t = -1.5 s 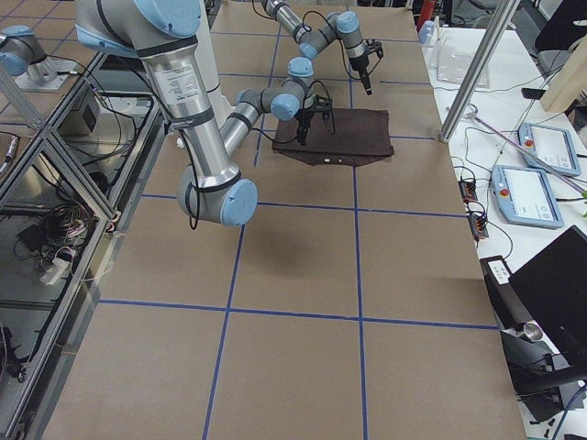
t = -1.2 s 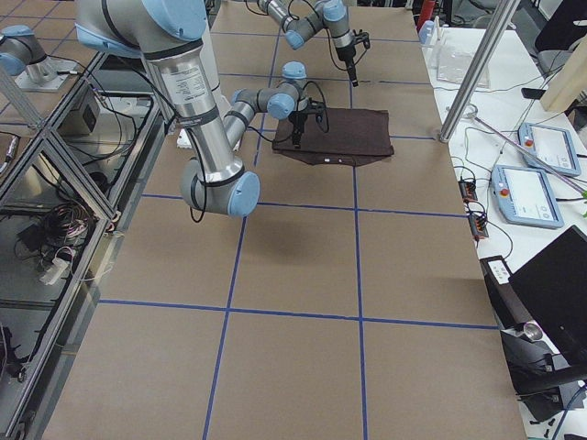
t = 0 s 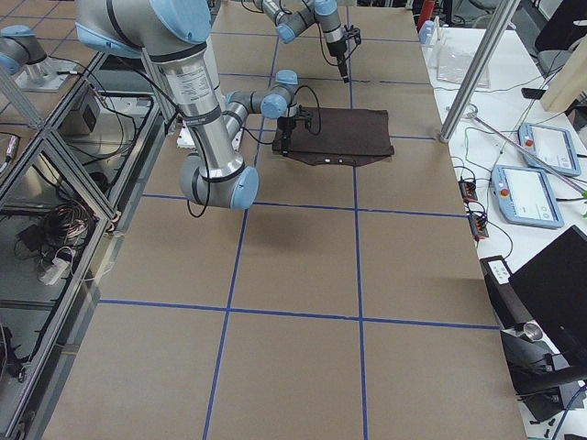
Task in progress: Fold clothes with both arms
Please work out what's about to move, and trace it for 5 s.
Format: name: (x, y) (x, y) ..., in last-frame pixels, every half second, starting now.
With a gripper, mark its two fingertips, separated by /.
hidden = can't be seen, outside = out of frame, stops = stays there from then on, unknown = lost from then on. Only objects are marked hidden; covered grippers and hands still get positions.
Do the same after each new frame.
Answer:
robot's left gripper: (345, 72)/(347, 82) (345, 72)/(347, 83) (345, 73)/(347, 83) (345, 73)/(347, 83) (345, 72)/(346, 83) (345, 73)/(346, 83) (344, 74)/(345, 84) (343, 75)/(345, 85) (340, 76)/(341, 85) (302, 89)/(308, 98) (279, 103)/(286, 112)
robot's right gripper: (288, 144)/(286, 157) (287, 145)/(285, 157) (287, 145)/(285, 157) (287, 144)/(286, 156) (287, 145)/(285, 157) (288, 147)/(287, 159) (288, 151)/(286, 163) (285, 162)/(283, 174) (295, 149)/(294, 162) (298, 125)/(298, 140) (298, 120)/(298, 136)

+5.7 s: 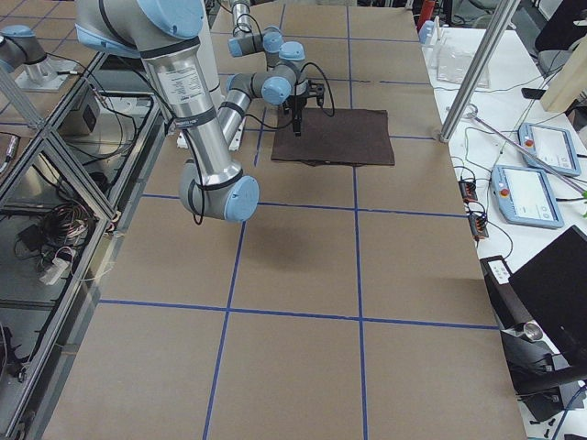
robot's right gripper: (299, 120)/(298, 136) (300, 120)/(299, 136) (299, 120)/(298, 136) (289, 121)/(281, 136) (286, 130)/(272, 142) (287, 139)/(272, 149) (285, 144)/(270, 154) (282, 145)/(268, 155) (282, 146)/(271, 154) (279, 148)/(279, 148) (281, 142)/(280, 142)

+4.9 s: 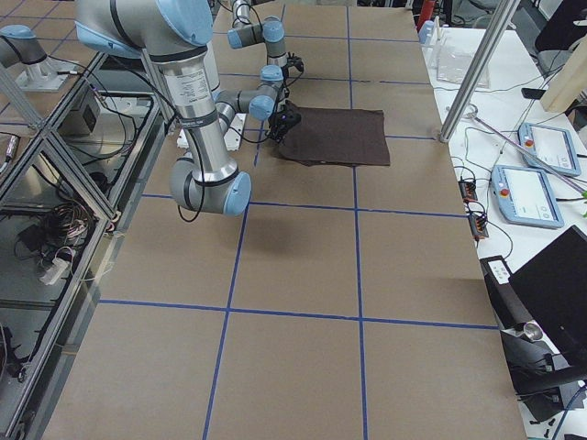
dark brown T-shirt: (330, 136) (324, 133) (318, 130) (315, 128) (320, 128) (325, 128) stops
robot's left gripper: (285, 104)/(285, 105) (277, 97)/(277, 97) (259, 88)/(259, 88) (272, 84)/(272, 84) (311, 82)/(311, 82) (328, 90)/(328, 90) (337, 90)/(338, 91) (371, 79)/(378, 87) (381, 54)/(386, 63) (376, 3)/(374, 14) outside
robot's right gripper: (281, 144)/(280, 145) (278, 136)/(278, 136) (265, 125)/(265, 125) (286, 120)/(285, 121) (319, 118)/(318, 118) (332, 125)/(332, 125) (347, 127)/(343, 131) (387, 131)/(375, 144) (410, 146)/(402, 163) (405, 224)/(407, 249) (355, 279)/(362, 311)

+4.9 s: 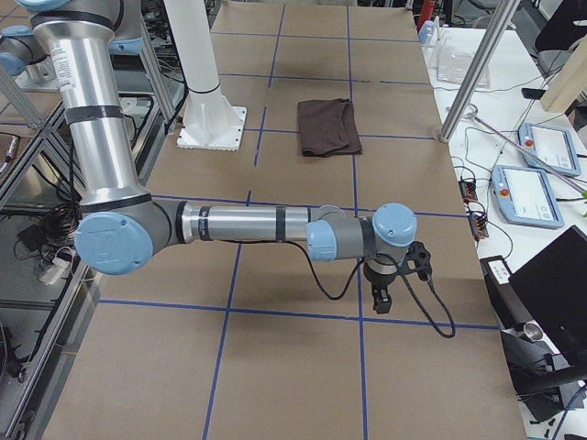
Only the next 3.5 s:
robot's right gripper: (374, 273)/(381, 304) (332, 270)/(338, 303) (324, 279)/(328, 312) (320, 284)/(321, 317) (323, 285)/(324, 318) stops

